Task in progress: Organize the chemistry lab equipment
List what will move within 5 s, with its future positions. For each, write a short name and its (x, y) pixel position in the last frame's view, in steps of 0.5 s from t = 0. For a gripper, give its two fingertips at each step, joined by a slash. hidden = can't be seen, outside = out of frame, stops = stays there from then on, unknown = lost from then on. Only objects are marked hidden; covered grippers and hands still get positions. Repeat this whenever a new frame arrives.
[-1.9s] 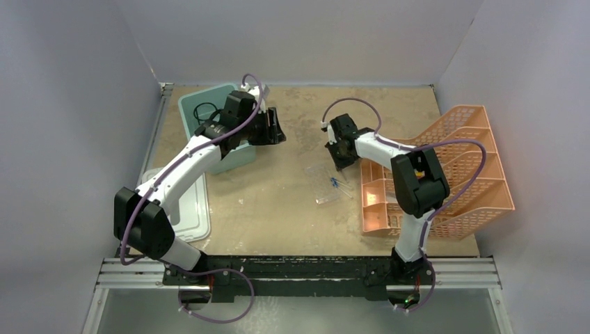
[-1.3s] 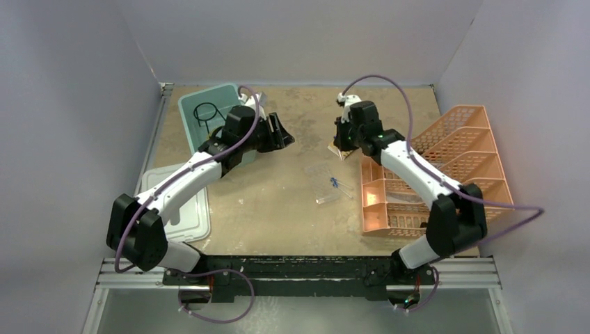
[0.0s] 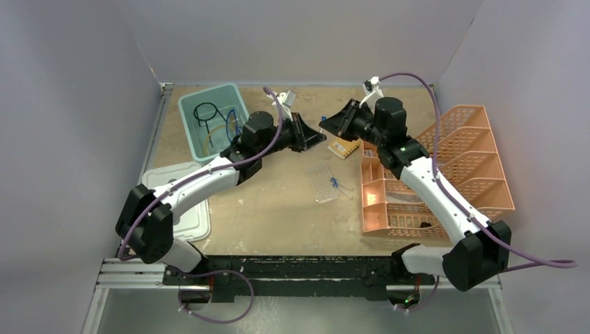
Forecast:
blue-capped test tube: (323, 128) (321, 140) (321, 146) (324, 146) (317, 159) (312, 165) stops
robot's left gripper: (324, 137)/(325, 137) (318, 146)/(319, 148) (319, 152)/(320, 154) (309, 145)/(317, 156) (260, 137)/(274, 137) (238, 119)/(253, 116) (238, 125)/(254, 123) stops
robot's right gripper: (320, 123)/(322, 124) (320, 131)/(329, 134) (323, 139)/(327, 141) (325, 140)/(327, 140) (320, 149)/(322, 148) (311, 159)/(313, 158) (306, 160)/(308, 159) (306, 161)/(307, 160) (309, 164)/(311, 163) (308, 166)/(310, 165) (308, 161)/(309, 160)

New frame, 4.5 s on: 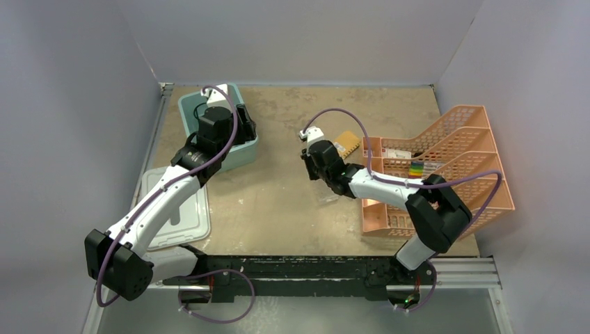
blue-capped test tube: hidden hidden (342, 191) (342, 192) (341, 194) (341, 195) (341, 196) (341, 196) (341, 196) (340, 188) (342, 164)
robot's left gripper: (238, 126)/(254, 123) (237, 126)/(253, 123) (236, 126)/(253, 123) (231, 124)/(256, 119) (246, 129)/(268, 127) (247, 128)/(268, 125) (247, 128)/(268, 125) (247, 128)/(268, 125) (247, 129)/(267, 125) (246, 131)/(267, 128) (252, 132)/(271, 130)
robot's right gripper: (308, 165)/(310, 165) (308, 161)/(309, 160) (301, 168)/(315, 162) (334, 151)/(344, 150) (341, 183)/(345, 183) (346, 187)/(349, 186) (342, 185)/(350, 184) (343, 198)/(352, 197) (341, 201)/(348, 200) (336, 186)/(341, 185) (341, 174)/(342, 174)

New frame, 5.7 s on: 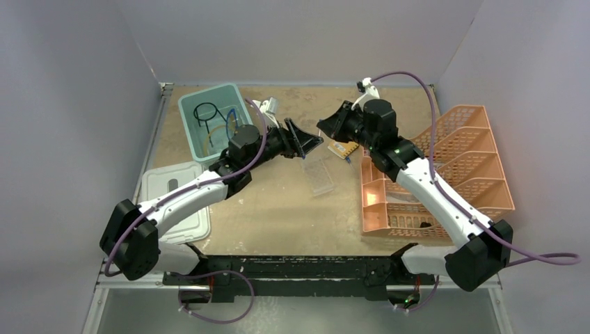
blue-capped test tube: (320, 134) (317, 137) (319, 143) (321, 147) (323, 148) (320, 163) hidden hidden hidden hidden hidden
robot's left gripper: (311, 138)/(322, 139) (318, 140)/(320, 140) (315, 149)/(317, 151) (315, 153)/(317, 156) (298, 143)/(310, 152) (255, 141)/(270, 137) (243, 133)/(258, 127) (243, 134)/(258, 128) stops
robot's right gripper: (320, 124)/(321, 124) (313, 124)/(319, 125) (315, 127)/(325, 130) (318, 138)/(321, 139) (326, 135)/(327, 136) (316, 151)/(318, 150) (307, 156)/(309, 155) (305, 158)/(307, 157) (305, 162)/(307, 161) (301, 166)/(312, 162) (319, 136)/(332, 134)

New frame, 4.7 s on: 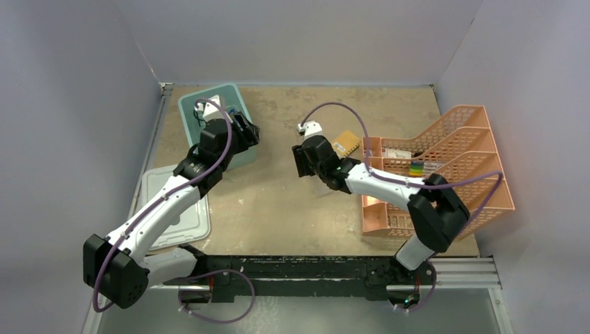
blue-capped test tube: (342, 154) hidden hidden hidden hidden (342, 149) (331, 131) (323, 124) (320, 126) (318, 136) (318, 144)
robot's left gripper: (241, 133)/(257, 128) (237, 133)/(258, 126) (237, 133)/(258, 126) (237, 135)/(258, 128) (235, 135)/(257, 129) (245, 133)/(265, 129) (291, 135)/(306, 135) (313, 133)/(322, 132) (321, 133)/(322, 133) (318, 141)/(320, 142) (312, 150)/(313, 152)
robot's right gripper: (299, 164)/(314, 158) (330, 141)/(342, 140) (338, 160)/(347, 159) (342, 163)/(352, 161) (340, 165)/(343, 164) (343, 150)/(345, 150) (333, 118)/(334, 118) (322, 115)/(323, 116) (320, 118)/(322, 118) (315, 124)/(320, 126) (318, 140)/(321, 142)

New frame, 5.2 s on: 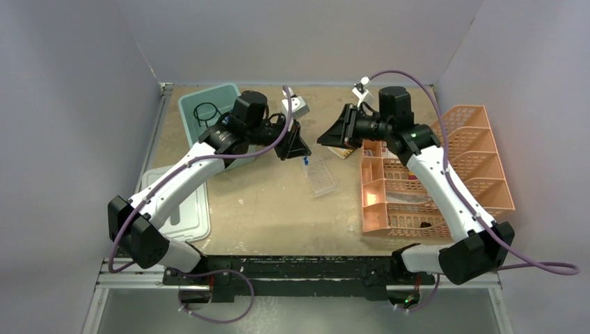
blue-capped test tube: (319, 146) (315, 147) (331, 146) (316, 165) hidden hidden hidden hidden (312, 173) stops
robot's left gripper: (310, 150)/(311, 152) (308, 152)/(309, 154) (273, 125)/(285, 130) (244, 106)/(259, 106) (239, 108)/(254, 107) (240, 111)/(255, 109) (239, 110)/(253, 108) (239, 110)/(254, 108) (234, 119)/(249, 117) (200, 177)/(210, 172) (195, 206)/(205, 196)
robot's right gripper: (318, 140)/(321, 142) (316, 140)/(317, 141) (332, 139)/(333, 139) (314, 158)/(315, 157) (310, 162)/(312, 161) (309, 163)/(311, 163) (308, 168)/(310, 166) (303, 172)/(316, 167) (305, 156)/(320, 152) (302, 156)/(316, 153) (301, 157)/(316, 154)

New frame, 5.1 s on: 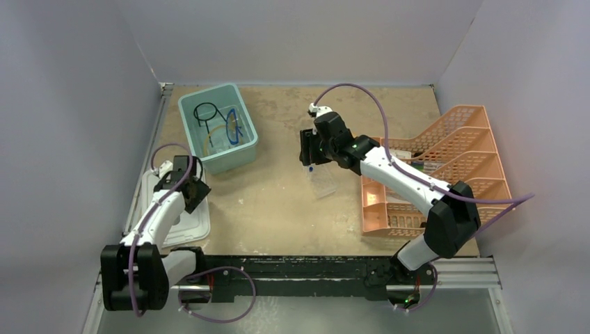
white bin lid: (174, 206) (176, 205) (178, 208) (173, 208) (172, 208) (165, 203) (160, 189) (165, 129) (192, 117) (211, 119) (218, 122)
robot's left gripper: (195, 205)/(204, 194) (201, 196)/(206, 190) (201, 194)/(203, 191) (197, 199)/(202, 193) (198, 195)/(199, 194) (188, 185)/(189, 183) (182, 173)/(183, 171) (188, 117)/(189, 115) (222, 94)/(223, 93) (238, 108)/(240, 108) (237, 106)/(246, 100)
robot's right gripper: (301, 157)/(316, 154) (308, 154)/(322, 151) (308, 154)/(322, 152) (309, 154)/(322, 152) (309, 152)/(322, 150) (295, 144)/(310, 140) (261, 160)/(274, 154) (269, 148)/(283, 143) (292, 135)/(306, 132) (291, 138)/(306, 135) (288, 130)/(303, 128)

